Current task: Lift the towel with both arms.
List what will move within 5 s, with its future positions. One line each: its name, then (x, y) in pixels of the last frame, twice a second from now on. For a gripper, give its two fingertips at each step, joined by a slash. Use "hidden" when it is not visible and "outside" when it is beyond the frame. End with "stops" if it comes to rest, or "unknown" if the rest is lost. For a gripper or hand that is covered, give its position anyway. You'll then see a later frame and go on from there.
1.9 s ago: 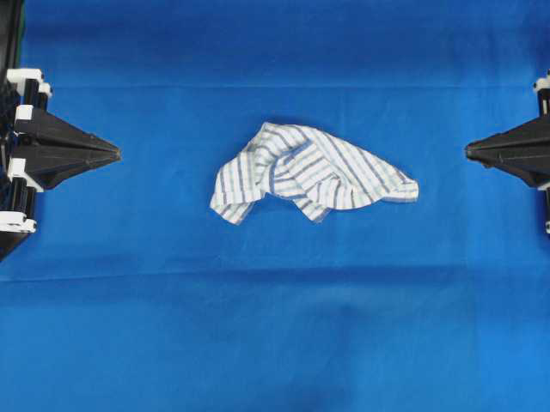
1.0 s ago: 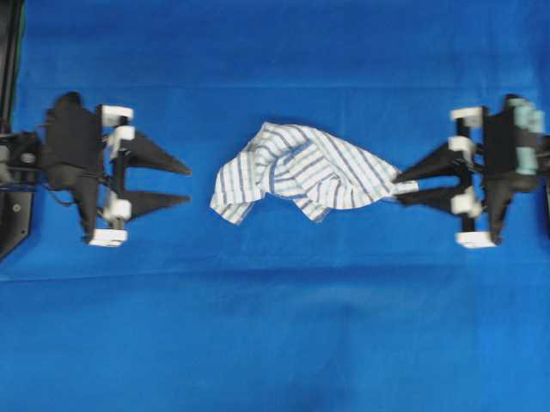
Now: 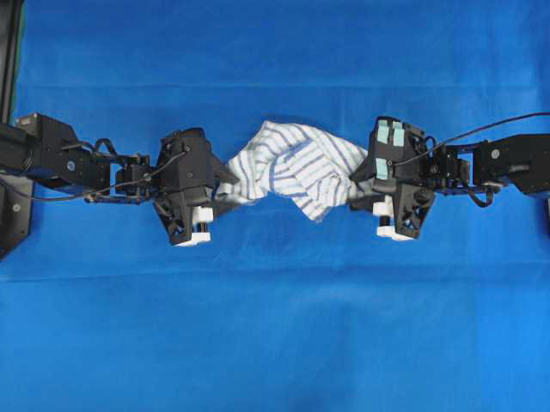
blue-striped white towel: (308, 171) (302, 176) (293, 169) (276, 128) (272, 132) (265, 184) (263, 195) (263, 195) (263, 195) (261, 195) (259, 187)
robot's left gripper: (236, 190)/(237, 215) (236, 191)/(236, 198) (209, 154)/(209, 162) (153, 109)/(153, 119) (157, 109)/(157, 119) (160, 72)/(156, 160) (191, 123)/(189, 195) (194, 171)/(193, 229) (212, 186)/(211, 240) (217, 192)/(216, 241) (213, 212)/(213, 219)
robot's right gripper: (352, 214)/(356, 172) (352, 193)/(354, 177) (350, 146)/(351, 125) (346, 83)/(349, 56) (347, 78)/(350, 51) (344, 105)/(354, 22) (341, 146)/(348, 76) (334, 191)/(340, 137) (320, 219)/(323, 169) (305, 225)/(309, 176) (307, 206)/(308, 191)

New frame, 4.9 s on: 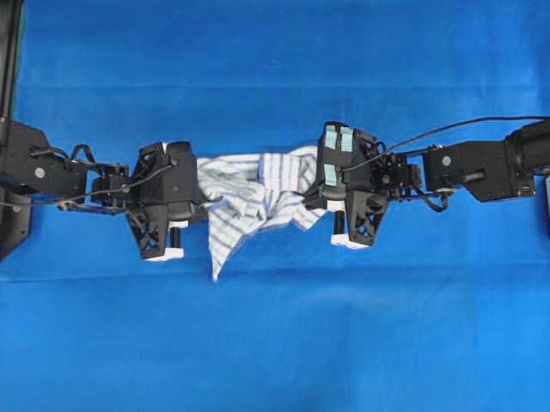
blue-striped white towel: (260, 195) (253, 153) (245, 112) (241, 85) (241, 81) (262, 158) stops
robot's left gripper: (214, 213)/(214, 220) (207, 190)/(207, 198) (169, 118)/(169, 128) (153, 64)/(153, 76) (153, 63)/(153, 75) (154, 30)/(157, 118) (186, 103)/(186, 177) (202, 140)/(202, 203) (220, 164)/(222, 218) (224, 165)/(227, 215) (224, 179)/(225, 185)
robot's right gripper: (305, 208)/(306, 193) (317, 180)/(319, 162) (347, 106)/(351, 83) (365, 53)/(370, 26) (367, 53)/(372, 25) (363, 81)/outside (355, 130)/(365, 56) (327, 183)/(333, 124) (309, 214)/(315, 165) (307, 223)/(313, 177) (307, 206)/(310, 190)

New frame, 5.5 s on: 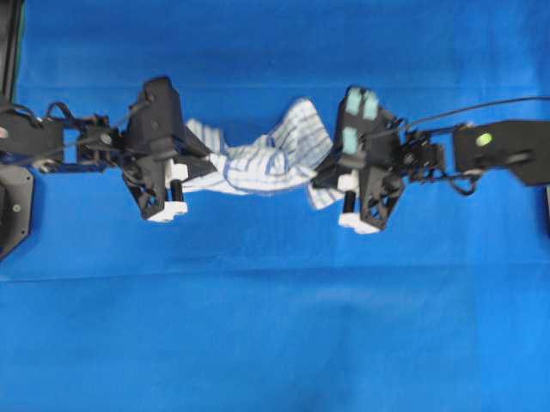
blue-striped white towel: (261, 158) (262, 139) (260, 92) (262, 77) (275, 115) (283, 141) (282, 141) (282, 141) (282, 141) (281, 138) (270, 146)
robot's left gripper: (224, 161)/(224, 167) (207, 117)/(207, 125) (183, 58)/(183, 68) (181, 55)/(182, 65) (182, 22)/(186, 109) (192, 56)/(197, 138) (216, 112)/(220, 178) (236, 146)/(240, 201) (240, 156)/(243, 208) (235, 175)/(235, 181) (234, 153)/(235, 160)
robot's right gripper: (312, 186)/(315, 168) (338, 132)/(342, 110) (373, 63)/(378, 34) (376, 54)/(382, 23) (379, 77)/outside (367, 115)/(379, 38) (332, 187)/(336, 126) (313, 222)/(316, 172) (312, 208)/(318, 162) (314, 190)/(316, 176) (311, 168)/(313, 152)

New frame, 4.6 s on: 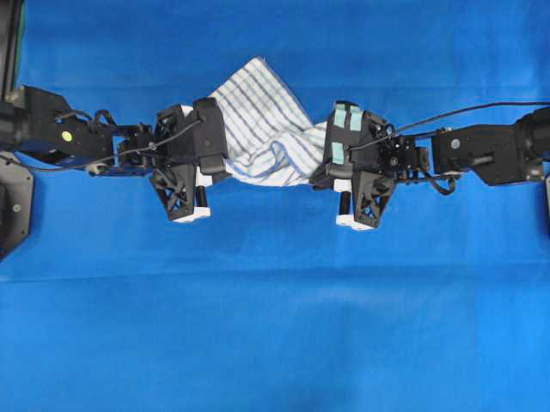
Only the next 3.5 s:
blue-striped white towel: (280, 136) (266, 149) (263, 100) (262, 96) (260, 92) (228, 132) (218, 161) (218, 164)
robot's left gripper: (235, 171)/(236, 176) (230, 145)/(231, 151) (197, 83)/(197, 91) (179, 29)/(180, 40) (183, 34)/(184, 44) (183, 13)/(186, 108) (188, 34)/(191, 121) (189, 73)/(196, 143)
robot's right gripper: (312, 188)/(314, 174) (314, 154)/(316, 136) (334, 85)/(338, 62) (357, 60)/(361, 32) (363, 64)/(366, 36) (359, 93)/(371, 3) (356, 108)/(368, 23) (334, 138)/(342, 70)

